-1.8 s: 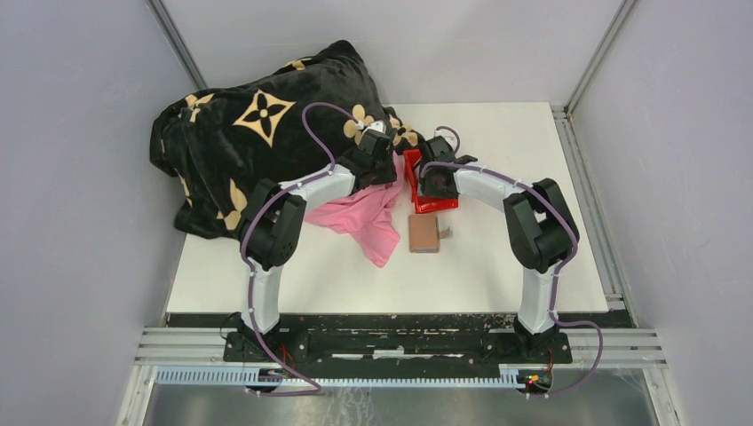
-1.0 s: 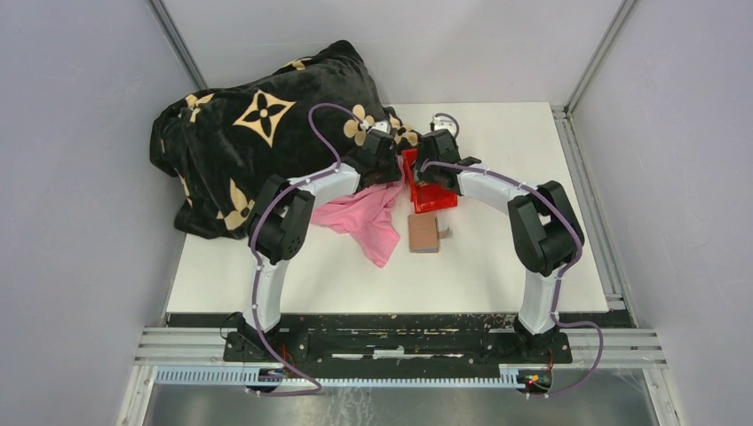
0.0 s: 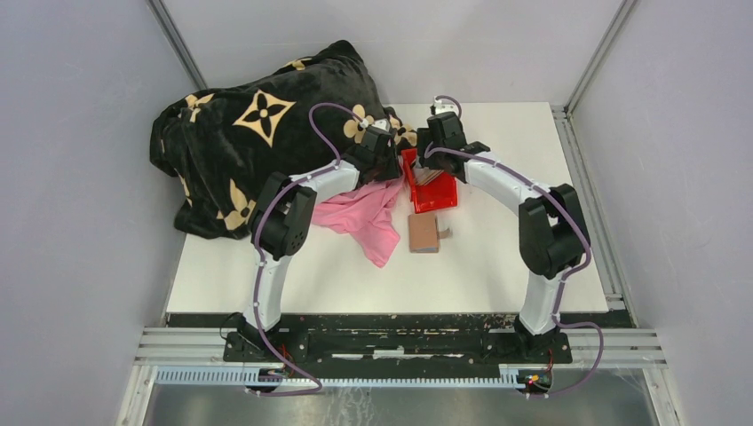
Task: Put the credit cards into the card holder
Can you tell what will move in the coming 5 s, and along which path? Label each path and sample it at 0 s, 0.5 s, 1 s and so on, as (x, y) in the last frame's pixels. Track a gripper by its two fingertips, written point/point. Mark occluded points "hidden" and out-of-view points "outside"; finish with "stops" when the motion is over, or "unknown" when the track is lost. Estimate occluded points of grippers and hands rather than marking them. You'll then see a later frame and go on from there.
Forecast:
robot's right gripper: (421, 159)/(441, 158) (421, 175)/(443, 176) (418, 181)/(441, 183) (421, 171)/(444, 174) (419, 165)/(441, 167) (414, 160)/(436, 159) (412, 152)/(431, 150) (411, 159)/(427, 156) (413, 158)/(425, 154) (418, 160)/(429, 155) (417, 164)/(428, 156)

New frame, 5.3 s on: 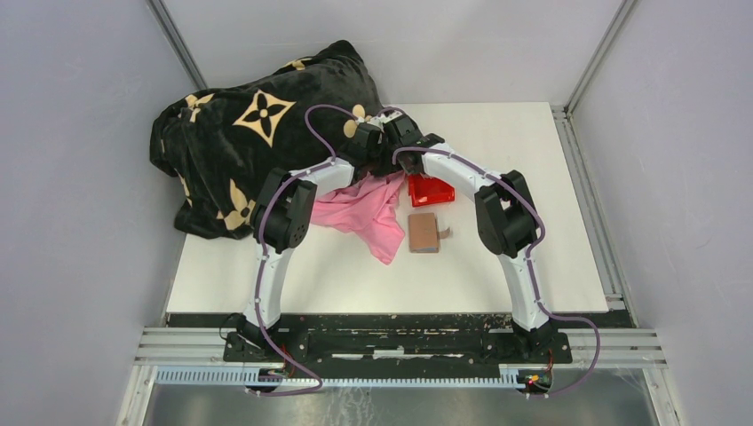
white card with black stripe: hidden hidden (412, 165) (413, 167) (412, 166) (412, 166) (411, 165) (411, 157) (415, 156) (413, 174) (406, 189)
robot's left gripper: (394, 168)/(402, 167) (394, 169)/(402, 167) (394, 169)/(402, 167) (394, 169)/(402, 167) (394, 169)/(402, 167) (393, 170)/(402, 168) (388, 170)/(397, 167) (375, 159)/(384, 156) (390, 179)/(398, 175) (394, 189)/(403, 187) (389, 193)/(396, 191)
robot's right gripper: (418, 163)/(428, 156) (415, 166)/(431, 156) (408, 154)/(426, 146) (414, 149)/(432, 143) (413, 151)/(422, 148) (413, 158)/(413, 158) (411, 154)/(411, 154) (410, 133)/(410, 133) (422, 153)/(422, 153) (425, 169)/(425, 169) (421, 179)/(421, 179)

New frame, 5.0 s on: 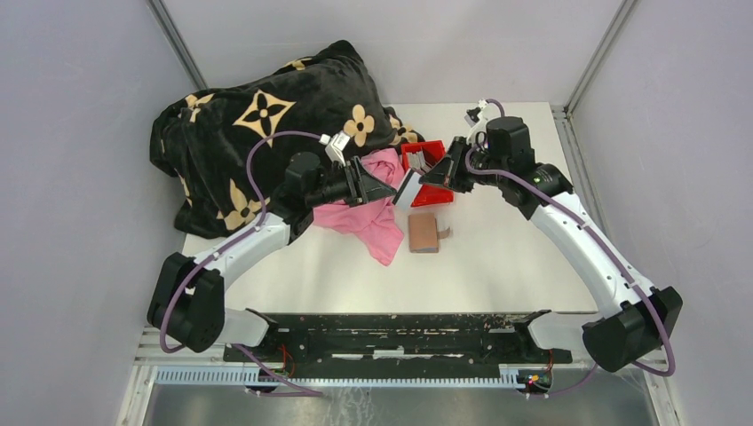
white card with black stripe: (407, 188) (400, 197) (398, 199) (398, 193) (401, 190) (408, 192) (416, 201) (440, 218) (442, 228) stops
robot's left gripper: (389, 193)/(396, 192) (396, 197)/(399, 197) (396, 201)/(396, 201) (394, 192)/(394, 192) (397, 189)/(397, 189) (405, 191)/(405, 191) (398, 201)/(402, 195) (383, 222)/(390, 217) (386, 228)/(394, 225) (393, 226)/(399, 223) (395, 228)/(401, 226)
robot's right gripper: (422, 178)/(422, 178) (414, 186)/(414, 186) (413, 184)/(417, 187) (412, 192)/(419, 197) (410, 185)/(415, 190) (408, 188)/(409, 189) (415, 197)/(415, 197) (443, 216)/(443, 216) (446, 227)/(446, 227) (442, 225)/(442, 225) (441, 223)/(441, 223)

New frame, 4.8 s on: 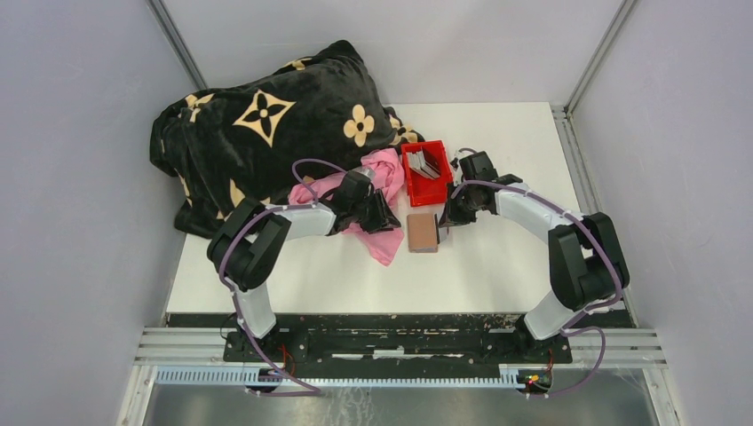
white card with black stripe: (441, 229) (440, 232) (438, 234) (436, 234) (429, 233) (418, 230) (413, 231) (413, 232) (411, 233) (404, 238) (397, 241)
robot's left gripper: (394, 227)/(400, 225) (397, 230)/(403, 228) (400, 234)/(405, 232) (400, 237)/(405, 235) (401, 238)/(406, 237) (406, 238)/(411, 237) (405, 240)/(410, 238) (387, 246)/(393, 245) (375, 235)/(382, 235) (379, 225)/(387, 224) (381, 222)/(389, 221)
robot's right gripper: (441, 224)/(441, 224) (440, 225)/(440, 225) (436, 228)/(436, 228) (433, 229)/(433, 229) (429, 219)/(429, 219) (419, 222)/(419, 222) (417, 229)/(417, 229) (412, 236)/(412, 236) (409, 230)/(409, 230) (405, 233)/(405, 233) (398, 238)/(398, 238)

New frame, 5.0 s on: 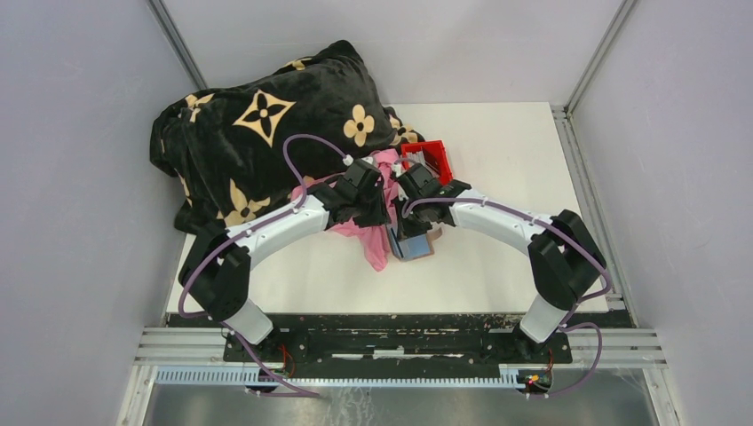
robot's left gripper: (382, 222)/(390, 220) (381, 227)/(389, 225) (381, 230)/(388, 229) (377, 236)/(383, 235) (374, 243)/(379, 242) stops

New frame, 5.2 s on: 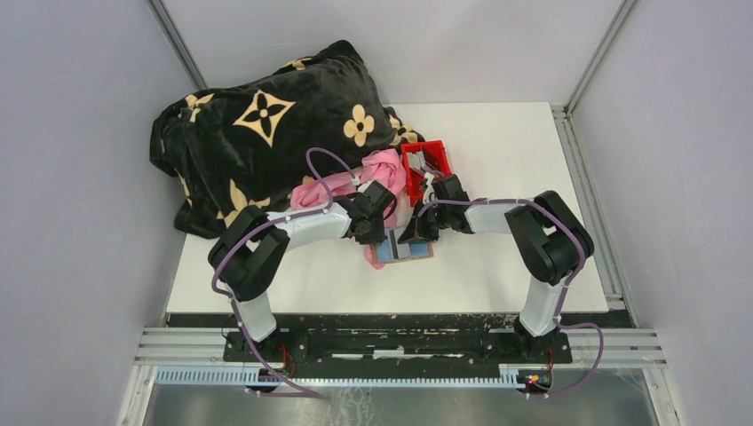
robot's right gripper: (401, 244)/(401, 244) (400, 244)/(400, 244) (395, 244)/(403, 244) (402, 248)/(411, 248) (406, 248)/(413, 248) (407, 247)/(410, 247) (403, 248)/(406, 248) (400, 249)/(403, 248) (399, 246)/(406, 246) (409, 234)/(412, 233) (406, 231)/(407, 231)

